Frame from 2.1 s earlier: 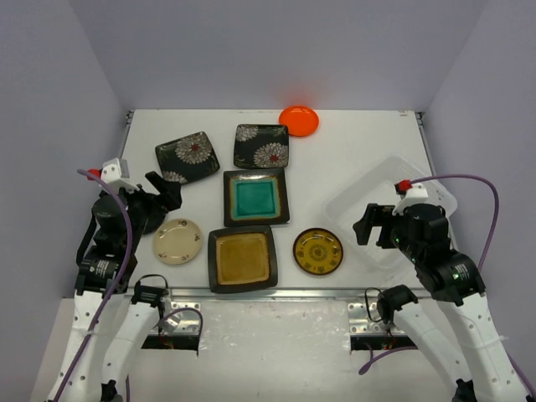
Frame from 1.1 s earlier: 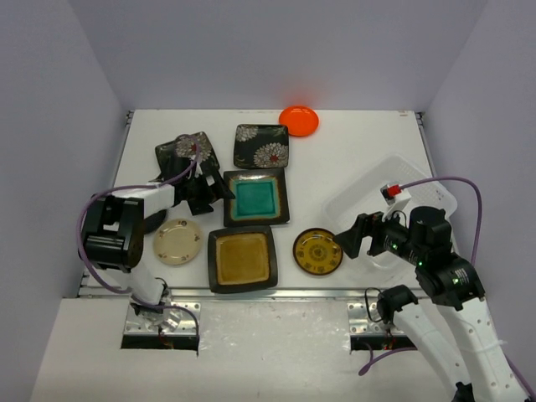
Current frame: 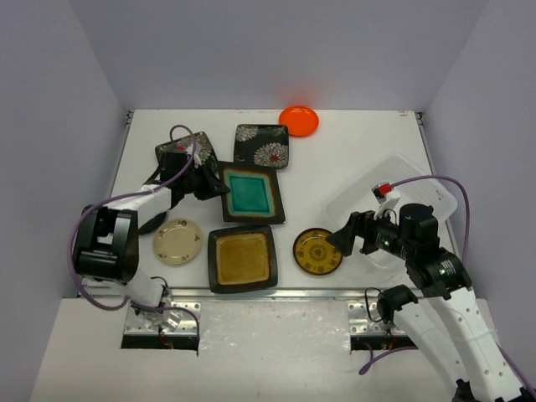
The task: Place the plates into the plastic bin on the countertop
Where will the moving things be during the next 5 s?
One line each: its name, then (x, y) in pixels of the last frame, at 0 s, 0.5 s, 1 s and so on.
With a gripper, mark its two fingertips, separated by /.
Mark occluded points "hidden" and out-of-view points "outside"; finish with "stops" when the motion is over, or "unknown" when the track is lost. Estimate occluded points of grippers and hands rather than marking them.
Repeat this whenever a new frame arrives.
teal square plate: (250, 193) (260, 198) (269, 202) (312, 192) (381, 189) (387, 205) (385, 215) stops
robot's left gripper: (228, 190)/(229, 190) (232, 195)/(232, 195) (238, 198)/(238, 197) (211, 179)/(230, 176) (196, 199)/(220, 198) (198, 204)/(222, 203) (198, 204)/(222, 204) (200, 209)/(224, 205) (204, 209)/(227, 201) (186, 195)/(213, 191) (177, 199)/(206, 194)
robot's right gripper: (329, 237)/(351, 231) (307, 210)/(326, 209) (295, 201)/(295, 201) (346, 188)/(346, 188) (406, 203)/(406, 203) (406, 211)/(407, 212) (406, 198)/(417, 215) (377, 182)/(397, 199) (342, 211)/(356, 212) (282, 251)/(302, 244) (263, 241)/(276, 239)

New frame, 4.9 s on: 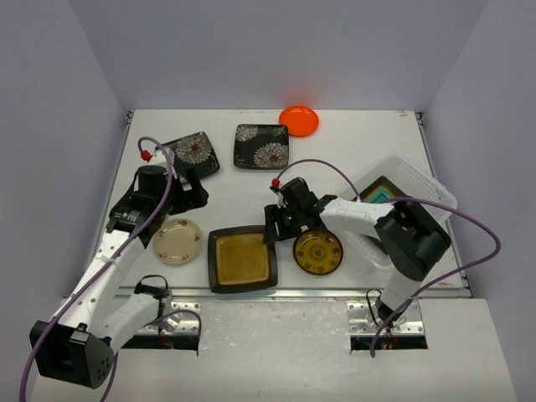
amber square plate: (243, 259) (240, 263) (245, 262) (269, 220) (340, 179) (378, 185) (382, 190) (382, 198) (389, 215) stops
robot's left gripper: (177, 199)/(206, 194) (176, 198)/(205, 194) (175, 197)/(204, 193) (175, 197)/(203, 193) (175, 197)/(203, 192) (178, 199)/(207, 195) (178, 199)/(207, 195) (179, 199)/(208, 195) (179, 198)/(207, 195) (187, 202)/(214, 198) (233, 189)/(251, 171)
robot's right gripper: (264, 242)/(278, 239) (263, 243)/(263, 243) (264, 236)/(264, 236) (294, 203)/(294, 203) (378, 175)/(378, 175) (414, 186)/(414, 186) (415, 199)/(415, 199) (411, 208)/(412, 210) (408, 203)/(416, 221) (373, 173)/(395, 187) (346, 203)/(361, 209)

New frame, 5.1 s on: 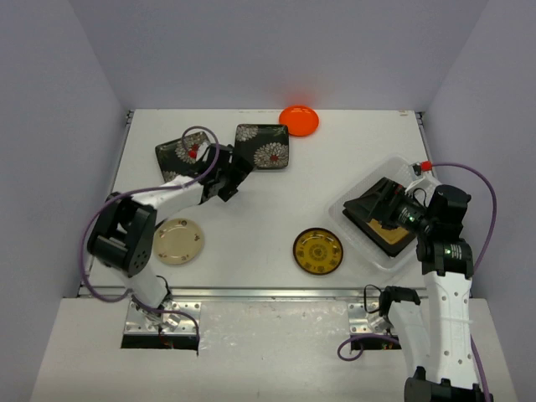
black floral square plate: (261, 147) (261, 147) (258, 152) (258, 165) (285, 186) (290, 216) (295, 212) (338, 198) (390, 197) (390, 210) (390, 214)
robot's left gripper: (235, 187)/(253, 168) (247, 168)/(256, 149) (251, 162)/(251, 161) (239, 173)/(239, 173) (261, 189)/(261, 189) (260, 210)/(260, 210) (261, 207)/(262, 207) (238, 182)/(256, 178) (207, 204)/(232, 201) (202, 210)/(229, 208) (195, 202)/(223, 195)
robot's right gripper: (347, 203)/(363, 209) (336, 206)/(360, 208) (319, 203)/(342, 204) (298, 204)/(321, 202) (300, 176)/(317, 176) (307, 199)/(320, 198) (313, 213)/(320, 212) (345, 207)/(346, 207) (403, 211)/(403, 212) (400, 213)/(409, 226) (404, 198)/(424, 220)

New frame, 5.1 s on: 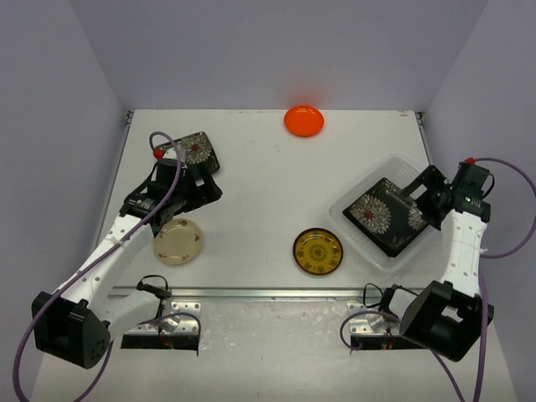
black floral square plate: (188, 159) (188, 159) (188, 159) (189, 159) (206, 163) (234, 170) (255, 183) (284, 204) (361, 199) (386, 209) (390, 213)
robot's left gripper: (192, 201)/(219, 192) (155, 175)/(177, 156) (149, 171)/(168, 156) (164, 163)/(168, 160) (175, 167)/(175, 167) (209, 169)/(209, 169) (227, 186)/(227, 185) (226, 185)/(236, 178) (200, 194)/(222, 190) (197, 206)/(219, 203) (200, 210)/(222, 207)
robot's right gripper: (400, 193)/(420, 214) (307, 217)/(332, 214) (303, 236)/(324, 227) (300, 240)/(318, 230) (295, 233)/(313, 225) (296, 181)/(313, 180) (285, 185)/(295, 186) (307, 202)/(307, 202) (390, 200)/(390, 200) (415, 217)/(416, 218) (413, 195)/(432, 218)

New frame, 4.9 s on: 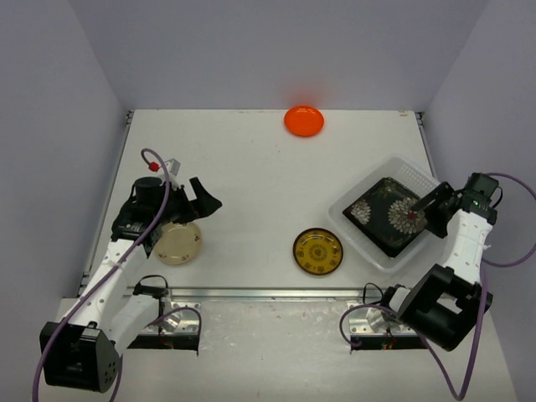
yellow patterned round plate: (317, 251) (317, 251) (317, 251) (312, 251) (299, 255) (295, 244) (317, 221) (386, 211) (391, 211) stops
robot's left gripper: (198, 208)/(220, 204) (238, 235)/(258, 235) (287, 232)/(302, 232) (303, 236)/(303, 236) (283, 240)/(283, 240) (274, 227)/(274, 227) (241, 210)/(267, 210) (182, 215)/(209, 202) (177, 234)/(200, 215) (165, 260)/(180, 234) (171, 269)/(190, 248)
robot's right gripper: (412, 207)/(426, 225) (347, 176)/(365, 185) (328, 215)/(342, 217) (329, 217)/(345, 219) (327, 221)/(343, 224) (315, 238)/(325, 239) (331, 231)/(331, 231) (395, 221)/(395, 225) (391, 185)/(401, 208) (366, 191)/(381, 205) (362, 191)/(376, 205)

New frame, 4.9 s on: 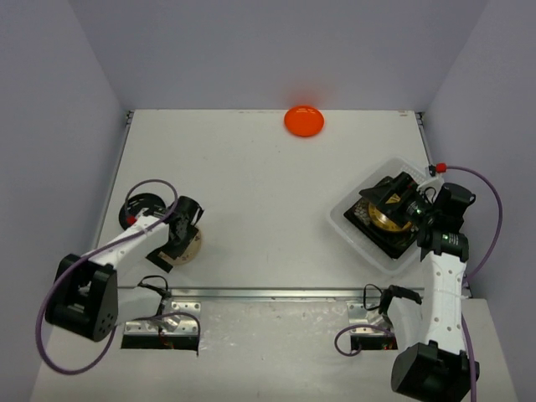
cream round plate: (178, 241) (189, 229) (221, 211) (250, 208) (265, 208) (287, 214) (358, 186) (391, 202) (390, 207) stops
black round plate: (142, 214) (142, 214) (142, 214) (142, 214) (142, 214) (142, 214) (142, 214) (142, 214) (142, 214) (142, 214) (153, 206)
robot's left gripper: (168, 266)/(187, 243) (185, 255)/(203, 238) (206, 229)/(220, 222) (229, 217)/(229, 217) (238, 212)/(238, 212) (263, 210)/(263, 210) (212, 195)/(236, 184) (153, 210)/(175, 187) (129, 223)/(144, 196) (140, 248)/(148, 222) (149, 241)/(153, 229)
robot's right gripper: (362, 192)/(377, 205) (362, 190)/(375, 204) (362, 190)/(377, 203) (362, 191)/(376, 203) (330, 201)/(341, 205) (307, 212)/(308, 213) (365, 193)/(365, 193) (407, 211)/(409, 218) (384, 188)/(395, 210) (350, 184)/(362, 193) (349, 183)/(359, 188)

